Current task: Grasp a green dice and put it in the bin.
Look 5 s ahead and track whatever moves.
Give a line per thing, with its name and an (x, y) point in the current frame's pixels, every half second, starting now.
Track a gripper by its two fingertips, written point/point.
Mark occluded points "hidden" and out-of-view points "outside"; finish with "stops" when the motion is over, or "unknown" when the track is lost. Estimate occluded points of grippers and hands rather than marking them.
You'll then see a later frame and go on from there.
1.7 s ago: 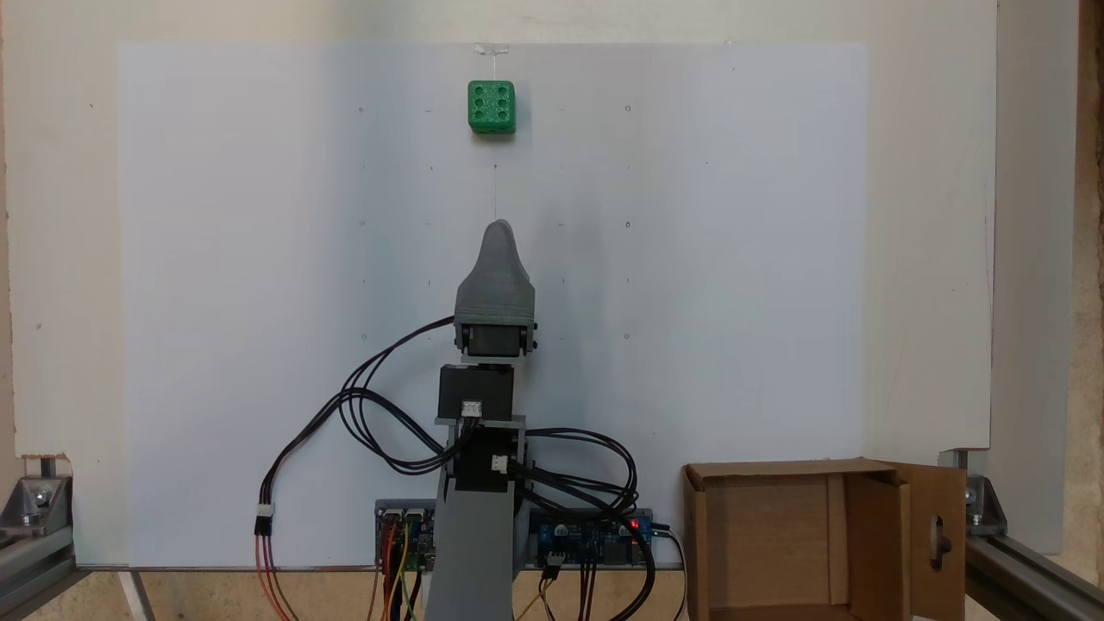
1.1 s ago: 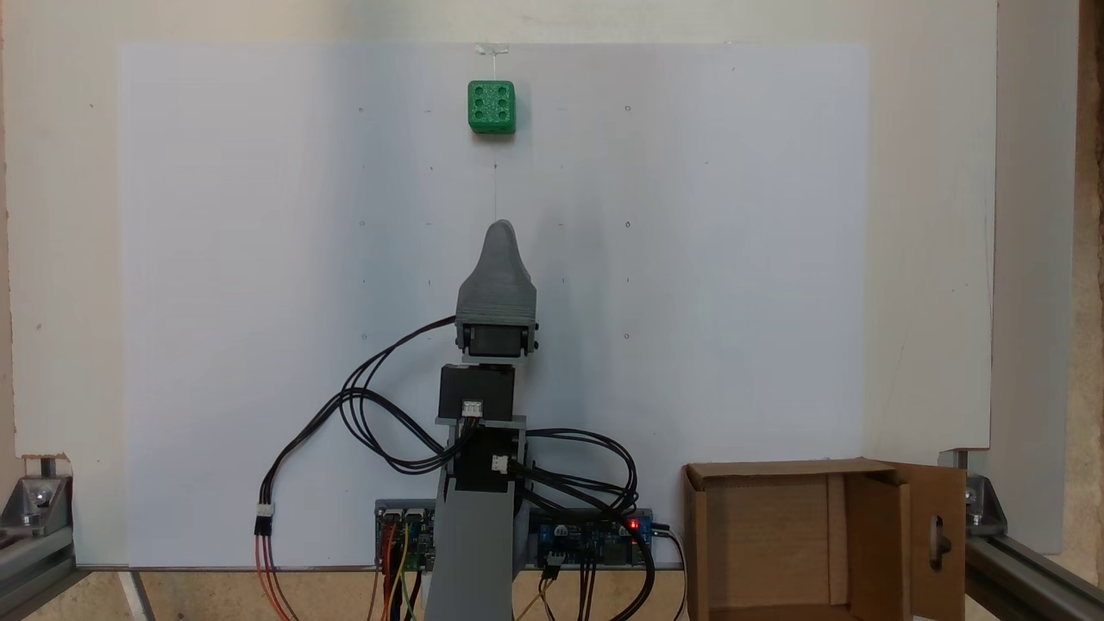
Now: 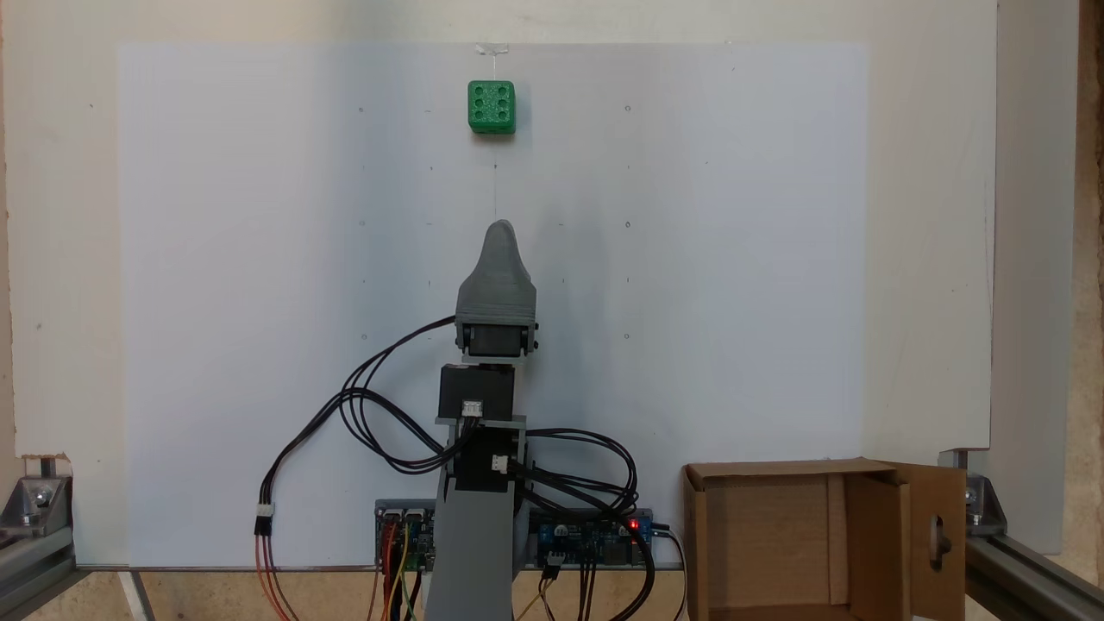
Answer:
gripper: (498, 233)/(499, 236) (503, 179)/(501, 213) (486, 180)/(486, 242) (487, 134)/(482, 213) (487, 61)/(479, 145) (482, 52)/(475, 133) (476, 48)/(471, 125) (477, 40)/(472, 117) (492, 40)/(484, 116) stops

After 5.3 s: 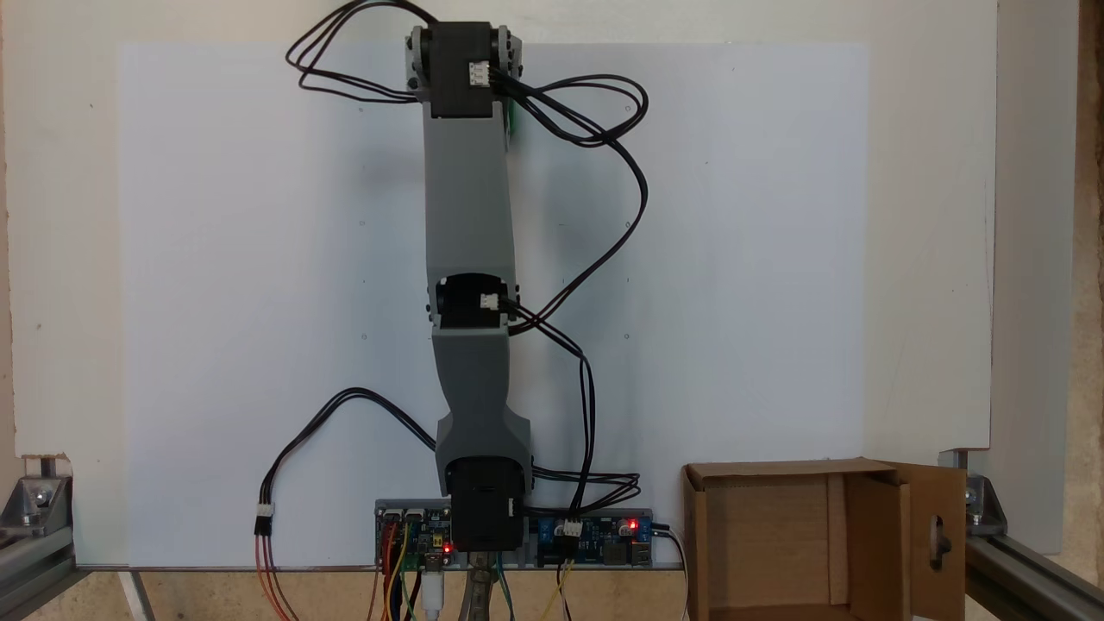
gripper: (495, 49)/(487, 122) (496, 56)/(488, 126) (497, 60)/(489, 129) (498, 48)/(489, 118) (500, 52)/(491, 120) (507, 62)/(497, 127) (506, 69)/(497, 131) (501, 99)/(497, 131) (501, 102)/(496, 135) (492, 89)/(488, 128) (616, 107)/(599, 142)

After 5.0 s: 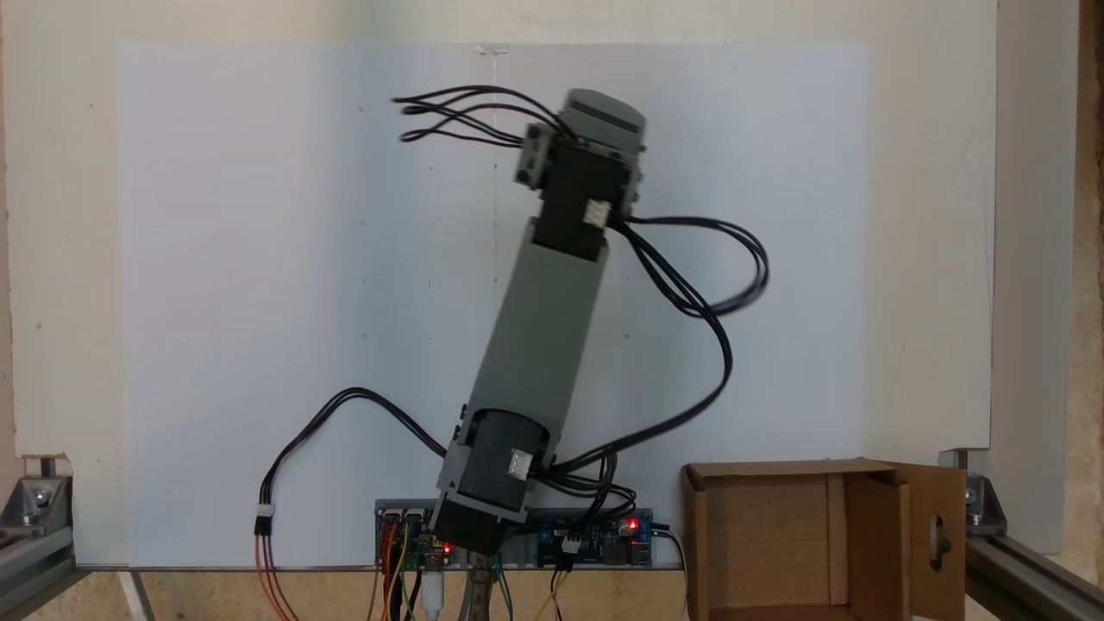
green dice: hidden (769, 342) (792, 523) (792, 526) hidden (785, 531) stops
gripper: (616, 107)/(599, 142) (819, 329)/(782, 347) (840, 526)/(800, 530) (841, 528)/(800, 531) (904, 551)/(835, 552) (852, 241)/(783, 285) (496, 49)/(491, 127) (477, 129)/(477, 180) (508, 166)/(504, 200) (505, 224)/(502, 238) (499, 254)/(498, 239)

